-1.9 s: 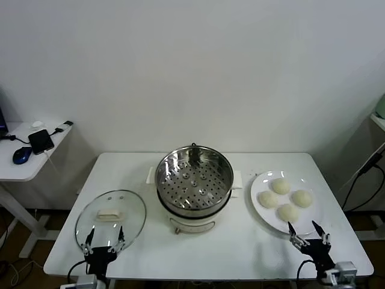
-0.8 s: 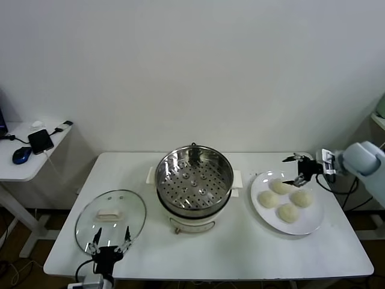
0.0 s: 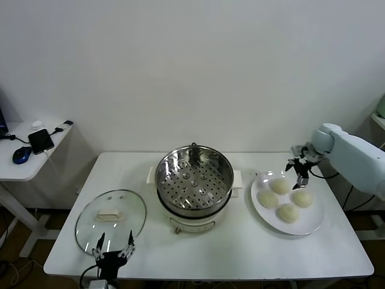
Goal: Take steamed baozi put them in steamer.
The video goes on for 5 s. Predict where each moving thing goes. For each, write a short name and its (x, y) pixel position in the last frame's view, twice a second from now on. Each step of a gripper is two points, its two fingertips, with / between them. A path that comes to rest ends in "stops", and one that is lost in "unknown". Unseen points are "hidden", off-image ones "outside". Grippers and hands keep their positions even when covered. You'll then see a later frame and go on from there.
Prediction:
white baozi: (280, 186) (280, 186) (277, 179) (256, 155) (209, 154) (201, 161) (194, 167) stops
robot's left gripper: (105, 234)/(131, 231) (108, 236)/(134, 234) (108, 236)/(135, 234) (110, 235)/(137, 233) (111, 234)/(138, 233) (114, 235)/(140, 234) (113, 234)/(139, 233) (115, 234)/(141, 232) (111, 232)/(138, 231) (111, 235)/(138, 233) (110, 236)/(137, 234)
robot's right gripper: (285, 174)/(291, 192) (280, 176)/(284, 193) (280, 174)/(283, 186) (233, 134)/(241, 146) (196, 160)/(211, 166) (189, 164)/(203, 167) (184, 162)/(205, 166) (217, 135)/(237, 147) (276, 162)/(288, 182) (276, 185)/(281, 205) (268, 190)/(271, 207)

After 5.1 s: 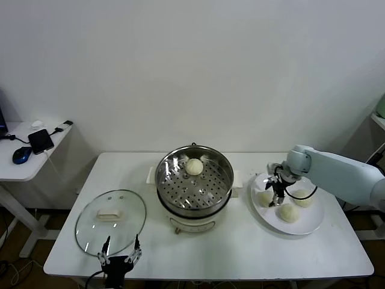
white baozi: (267, 199) (265, 185) (223, 148) (182, 168) (178, 175) (175, 181) stops
white baozi: (288, 213) (288, 213) (288, 213) (288, 213) (288, 213) (288, 213) (288, 213) (288, 213) (288, 213) (271, 205) (243, 191)
robot's left gripper: (110, 236)/(137, 234) (111, 236)/(138, 234) (115, 233)/(142, 232) (118, 232)/(144, 231) (119, 233)/(145, 232) (121, 234)/(147, 233) (119, 231)/(146, 230) (120, 233)/(147, 232) (118, 234)/(145, 233) (120, 235)/(147, 234) (124, 234)/(151, 234)
robot's right gripper: (268, 191)/(271, 206) (264, 170)/(267, 183) (211, 144)/(212, 159) (182, 165)/(183, 180) (177, 173)/(177, 190) (188, 160)/(191, 181) (264, 163)/(271, 184) (294, 195)/(301, 217) (289, 202)/(294, 222) (288, 204)/(291, 221) (268, 167)/(274, 183)

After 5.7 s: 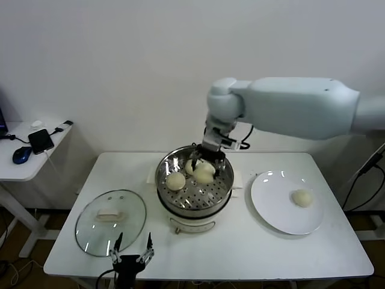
white baozi: (204, 173) (196, 193) (192, 199) stops
white baozi: (302, 198) (302, 198) (302, 198) (302, 198) (302, 198) (302, 198) (298, 190) (294, 181) (269, 176) (231, 173) (212, 178)
robot's right gripper: (192, 175)/(213, 182) (183, 197)/(204, 199) (181, 191)/(205, 195) (236, 145)/(256, 160) (296, 163)/(307, 182) (306, 182)/(313, 201) (301, 188)/(307, 206) (299, 183)/(304, 198) (255, 141)/(259, 158) (219, 158)/(222, 175) (211, 173)/(214, 190)

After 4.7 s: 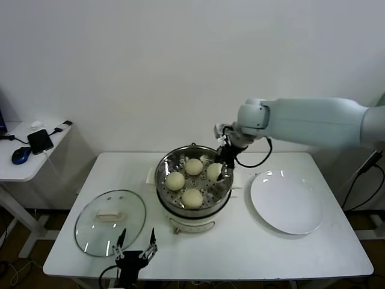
white baozi: (216, 172) (210, 181) stops
robot's left gripper: (126, 229)/(153, 228) (126, 230)/(153, 230) (125, 227)/(152, 226) (115, 215)/(144, 215) (113, 207)/(141, 209) (98, 202)/(126, 206) (99, 209)/(113, 219) (91, 210)/(100, 221) (98, 207)/(106, 219) (100, 203)/(106, 212) (104, 207)/(106, 210)
robot's right gripper: (216, 166)/(219, 183) (210, 171)/(213, 191) (205, 144)/(205, 165) (243, 100)/(229, 117) (292, 134)/(272, 142) (300, 200)/(279, 203) (304, 215)/(282, 216) (305, 215)/(283, 216) (307, 216)/(284, 216) (306, 215)/(284, 216) (304, 213)/(282, 214)

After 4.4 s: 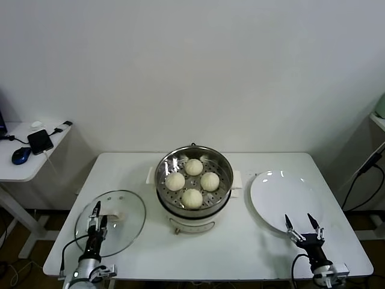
glass lid with white handle: (111, 223) (111, 223) (106, 220) (112, 197) (135, 180) (176, 177) (196, 178) stops
robot's left gripper: (100, 202)/(107, 213) (104, 206)/(106, 210) (100, 205)/(101, 206) (83, 177)/(84, 179) (128, 161)/(129, 162) (174, 155)/(175, 156) (191, 157)/(192, 159) (190, 159)/(191, 160) (193, 158)/(193, 162) (192, 154)/(196, 168) (159, 143)/(179, 159)
robot's right gripper: (307, 216)/(284, 216) (304, 214)/(281, 214) (306, 213)/(283, 214) (311, 212)/(288, 213) (309, 212)/(285, 213) (310, 213)/(286, 215) (314, 214)/(290, 215) (315, 213)/(291, 213) (316, 212)/(292, 213) (311, 213)/(288, 214) (306, 212)/(282, 214)

